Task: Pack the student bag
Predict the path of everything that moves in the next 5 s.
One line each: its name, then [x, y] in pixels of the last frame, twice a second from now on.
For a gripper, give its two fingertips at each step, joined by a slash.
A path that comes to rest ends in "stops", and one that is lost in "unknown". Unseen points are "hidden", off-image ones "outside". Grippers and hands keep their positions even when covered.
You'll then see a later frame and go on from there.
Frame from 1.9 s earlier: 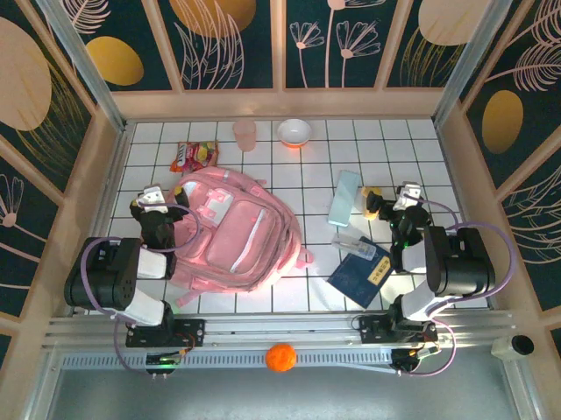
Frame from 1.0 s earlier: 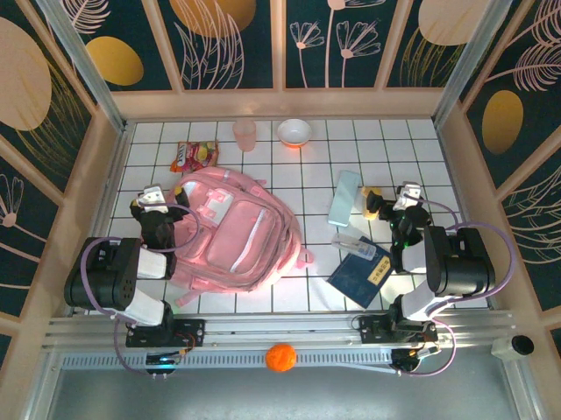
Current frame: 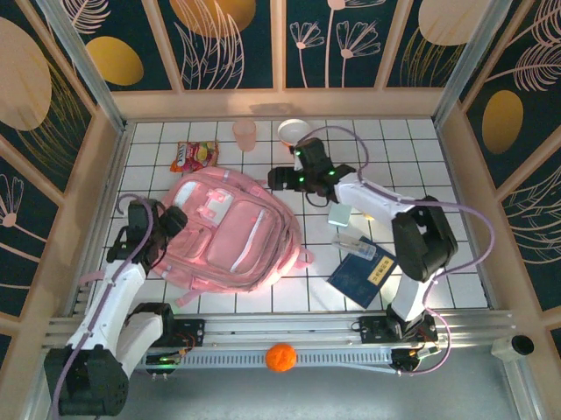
pink backpack: [224, 231] [231, 236] [241, 234] [249, 223] [249, 223] [249, 223] [249, 223] [249, 219] [249, 212] stops
robot's left gripper: [162, 229]/[177, 215] [180, 237]/[186, 230] [204, 213]/[212, 208] [221, 193]/[231, 189] [202, 158]/[220, 159] [252, 221]/[261, 240] [259, 241]/[263, 263] [259, 242]/[260, 242] [255, 212]/[255, 212] [253, 210]/[253, 210] [252, 208]/[252, 208]
robot's right gripper: [273, 180]/[297, 180] [271, 213]/[287, 213] [288, 231]/[303, 234] [304, 218]/[318, 224] [317, 197]/[334, 205] [324, 197]/[341, 204] [327, 200]/[344, 207] [321, 204]/[336, 212] [319, 201]/[330, 211] [304, 209]/[312, 222] [296, 219]/[300, 227]

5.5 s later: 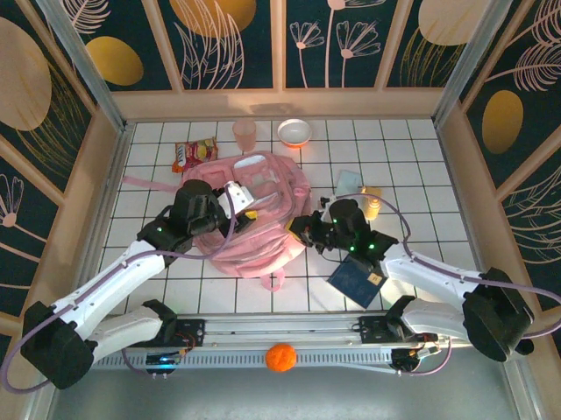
pink backpack: [247, 212] [245, 212] [246, 210] [240, 209] [235, 207] [233, 206] [233, 206] [233, 206] [233, 205] [235, 200] [235, 199]
robot's left gripper: [243, 195]/[254, 211] [252, 200]/[265, 226] [263, 218]/[263, 219] [245, 211]/[245, 211] [233, 203]/[233, 204] [229, 188]/[229, 188] [230, 187]/[230, 188] [230, 187]/[231, 187] [231, 184]/[232, 185] stops
robot's right gripper: [287, 227]/[287, 227] [285, 227]/[285, 227] [286, 223]/[287, 225] [305, 206]/[317, 205] [318, 208]/[327, 196] [308, 205]/[313, 193] [299, 207]/[301, 195] [299, 201]/[300, 196] [298, 195]/[299, 191] [301, 196]/[301, 196] [290, 204]/[290, 204]

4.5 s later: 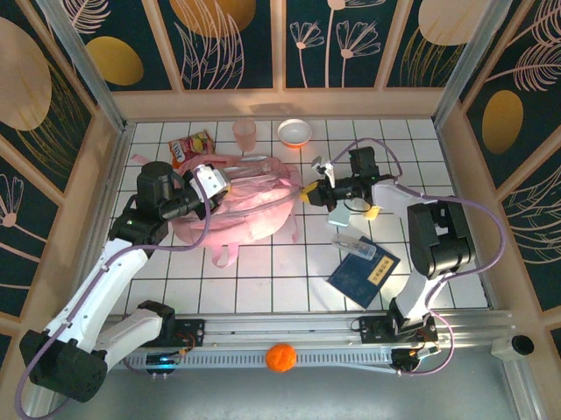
translucent pink cup: [245, 135] [245, 135] [245, 135] [245, 134] [245, 134] [244, 132] [242, 128] [240, 125] stops
robot's left gripper: [227, 181]/[227, 181] [228, 182]/[228, 183] [238, 195]/[238, 195] [244, 201]/[244, 201] [248, 198]/[248, 198] [248, 196]/[248, 196] [251, 189]/[251, 189] [256, 186]/[257, 186] [260, 189]/[261, 189] [265, 196]/[265, 196] [259, 188]/[262, 190]
robot's right gripper: [301, 196]/[301, 196] [290, 205]/[290, 205] [290, 207]/[290, 207] [292, 213]/[292, 213] [290, 211]/[290, 210] [290, 211]/[290, 211] [276, 220]/[276, 220] [258, 227]/[258, 227] [279, 196]/[291, 203] [272, 199]/[282, 209] [273, 198]/[273, 198]

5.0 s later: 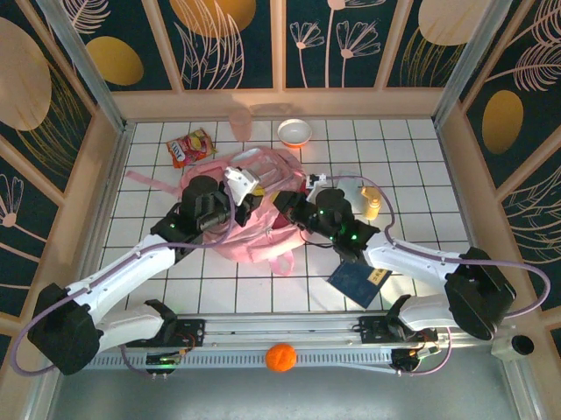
robot's left gripper: [260, 188]/[262, 190] [223, 194]/[234, 197] [237, 230]/[247, 231] [237, 231]/[246, 230] [240, 230]/[240, 230] [240, 236]/[240, 236] [237, 235]/[238, 235] [247, 236]/[247, 236] [245, 232]/[245, 232] [246, 222]/[246, 222] [257, 236]/[257, 236]
robot's right gripper: [273, 198]/[273, 198] [265, 199]/[265, 199] [256, 194]/[256, 194] [250, 195]/[251, 195] [247, 196]/[247, 196] [249, 203]/[249, 203] [251, 207]/[252, 208] [258, 204]/[258, 204] [263, 202]/[264, 202] [273, 194]/[274, 194] [269, 209]/[281, 211]

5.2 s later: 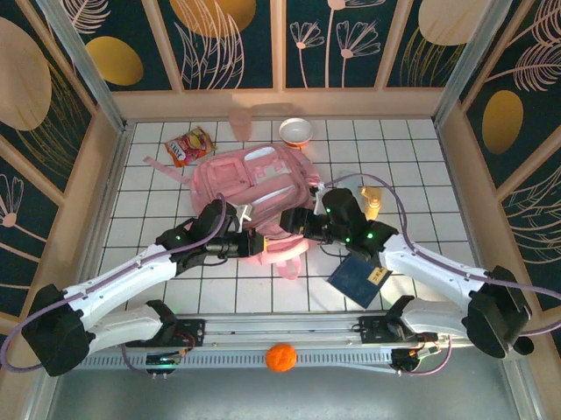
pink backpack: [255, 202] [257, 201] [267, 193] [275, 195] [279, 197] [279, 198] [281, 201] [282, 206] [281, 207] [268, 208] [243, 208]
robot's left gripper: [264, 243]/[264, 243] [264, 244]/[264, 244] [250, 225]/[250, 225] [231, 212]/[231, 212] [227, 207]/[227, 207] [221, 204]/[221, 204] [212, 194]/[223, 195] [225, 179]/[245, 203] [262, 166]/[277, 191] [262, 193]/[263, 194] [237, 191]/[238, 192]
robot's right gripper: [279, 220]/[293, 223] [289, 218]/[294, 221] [306, 187]/[306, 187] [310, 169]/[310, 169] [309, 169]/[309, 169] [308, 174]/[308, 174] [304, 170]/[304, 170] [298, 173]/[298, 173] [291, 177]/[291, 177] [288, 186]/[288, 186] [275, 174]/[275, 174]

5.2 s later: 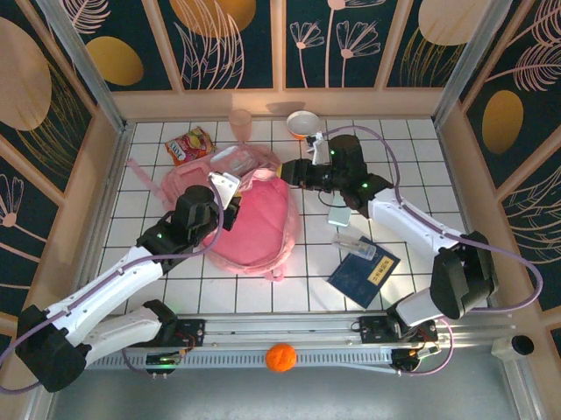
small clear plastic case: [354, 247] [354, 247] [354, 247] [353, 243] [352, 236] [352, 232] [350, 231] [343, 229] [336, 228] stops
dark blue notebook: [364, 272] [364, 272] [364, 272] [364, 272] [364, 272] [362, 272] [356, 272] [338, 272] [323, 271] [319, 267] [317, 266]
robot's left gripper: [233, 192]/[234, 192] [240, 203]/[247, 208] [238, 208]/[259, 222] [240, 209]/[263, 221] [245, 208]/[267, 216] [292, 221]/[307, 226] [317, 237]/[330, 242] [309, 243]/[321, 246] [298, 257]/[306, 259] stops
robot's right gripper: [278, 172]/[283, 174] [345, 188]/[358, 194] [358, 234]/[369, 246] [341, 242]/[352, 253] [353, 211]/[363, 222] [406, 231]/[412, 246] [378, 255]/[384, 270] [345, 245]/[355, 259] [338, 273]/[349, 284] [334, 279]/[337, 281] [332, 278]/[334, 280]

